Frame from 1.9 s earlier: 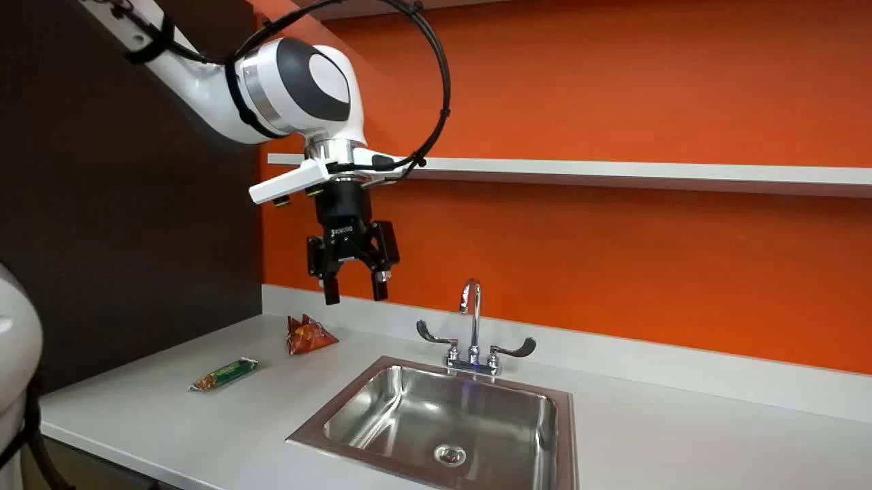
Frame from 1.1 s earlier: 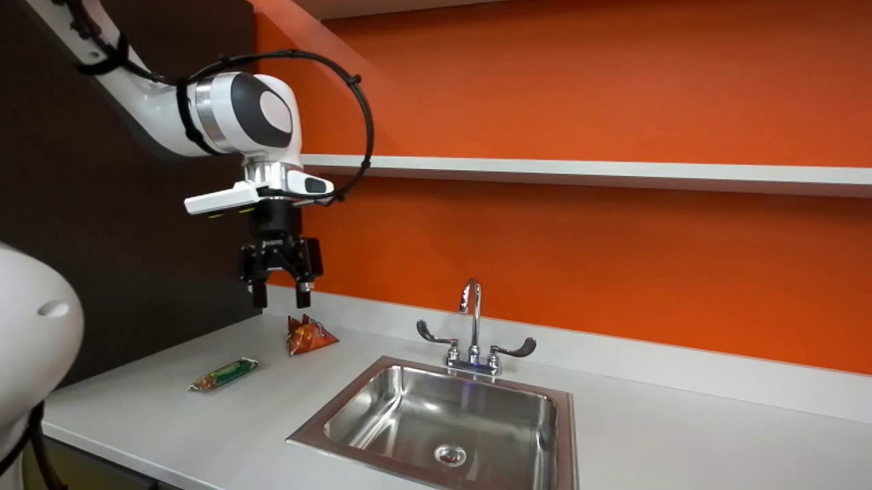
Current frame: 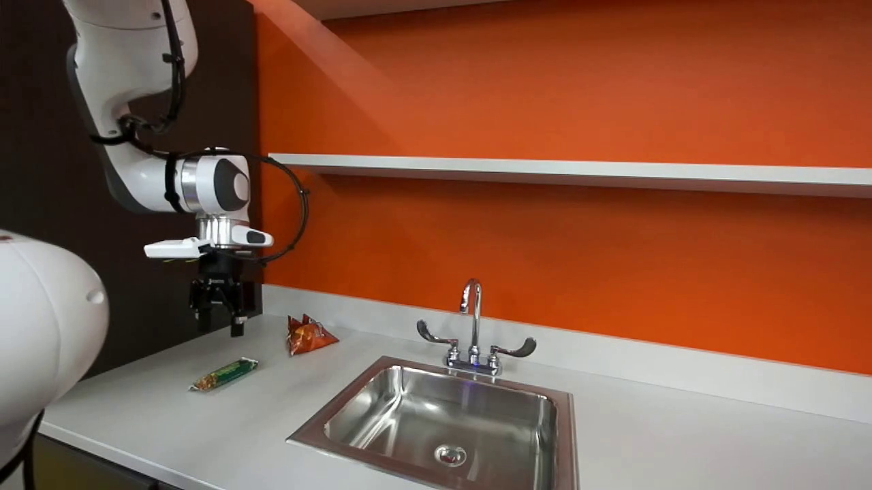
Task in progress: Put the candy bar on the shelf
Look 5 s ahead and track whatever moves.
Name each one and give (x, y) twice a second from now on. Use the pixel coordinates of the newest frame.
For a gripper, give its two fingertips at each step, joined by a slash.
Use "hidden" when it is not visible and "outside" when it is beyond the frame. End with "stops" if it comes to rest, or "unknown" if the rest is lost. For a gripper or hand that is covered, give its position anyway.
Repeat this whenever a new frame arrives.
gripper: (239, 335)/(206, 332) (223, 348)/(191, 343) (227, 358)/(197, 352) (234, 364)/(206, 357) (236, 369)/(208, 362) (246, 371)/(220, 364) (249, 370)/(223, 364) (245, 373)/(219, 366) (238, 378)/(221, 374) stops

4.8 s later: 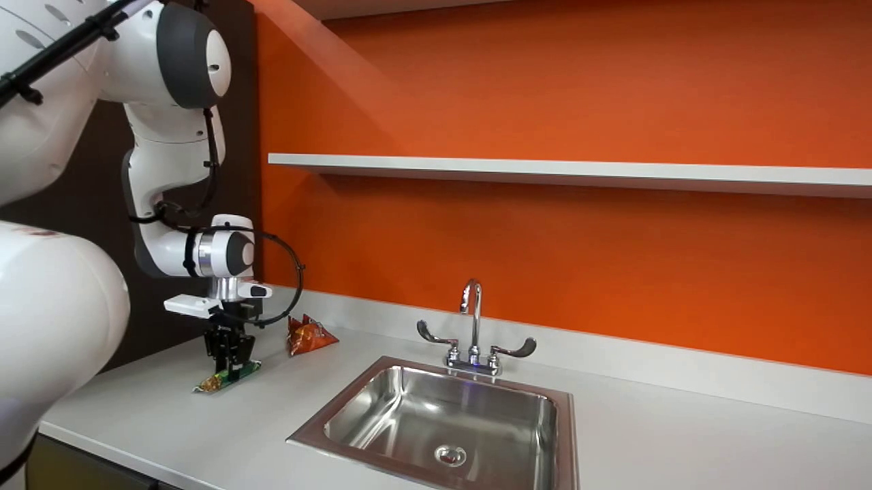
green candy bar: (228, 376) (236, 371) (251, 357) (267, 338) (279, 299) (278, 240) (272, 177) (285, 137) (310, 128) (323, 139) (331, 136)
gripper: (235, 379)/(222, 375) (244, 372)/(232, 369) (258, 360)/(245, 358) (275, 344)/(262, 341) (291, 308)/(278, 306) (289, 245)/(275, 243) (282, 178)/(266, 177) (292, 133)/(277, 133) (322, 129)/(308, 130) (332, 142)/(318, 143) (340, 137)/(327, 139)

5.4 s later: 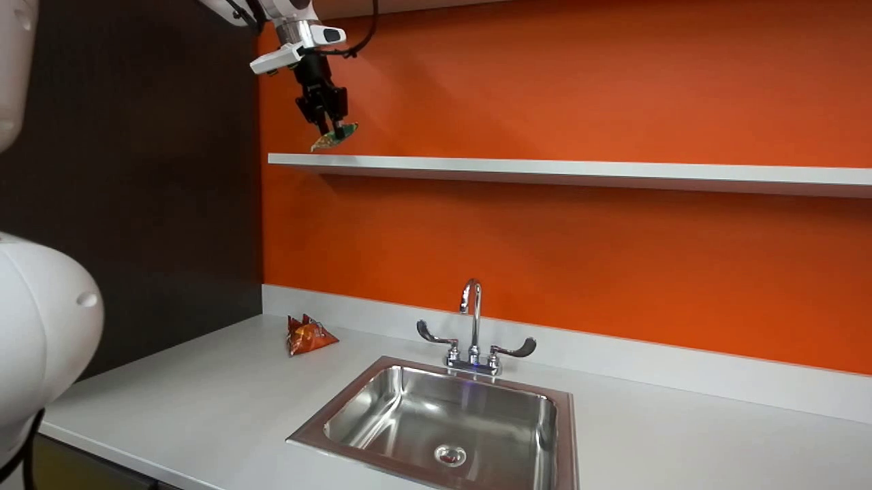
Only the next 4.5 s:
gripper: (342, 138)/(330, 140) (342, 140)/(330, 142) (350, 147)/(336, 149) (360, 147)/(335, 152) (359, 140)/(334, 145) (354, 129)/(328, 135) (340, 119)/(310, 127) (325, 136)/(288, 142) (310, 191)/(266, 196) (292, 268)/(244, 272)

